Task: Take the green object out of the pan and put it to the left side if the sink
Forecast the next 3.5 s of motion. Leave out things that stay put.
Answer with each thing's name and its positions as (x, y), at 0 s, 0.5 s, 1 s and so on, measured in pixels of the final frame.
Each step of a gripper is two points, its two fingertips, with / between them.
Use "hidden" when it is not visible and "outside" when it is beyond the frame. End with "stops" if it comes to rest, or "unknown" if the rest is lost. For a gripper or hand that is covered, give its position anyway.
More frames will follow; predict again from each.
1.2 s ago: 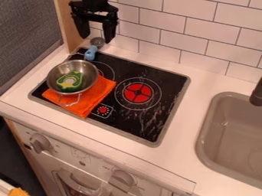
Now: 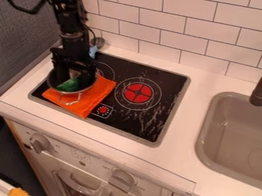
green toy pepper half: (70, 81) (91, 78) (112, 75) (134, 75) (142, 73) (150, 68) (167, 67) (181, 74)
steel pan: (72, 78) (86, 78) (99, 78) (118, 80) (125, 81) stops
black robot gripper: (61, 82)/(86, 86) (87, 75)/(105, 79) (112, 68)/(123, 72) (137, 65)/(147, 69) (144, 63)/(155, 67) (152, 58)/(163, 63) (169, 57)/(180, 62) (173, 59)/(191, 66)

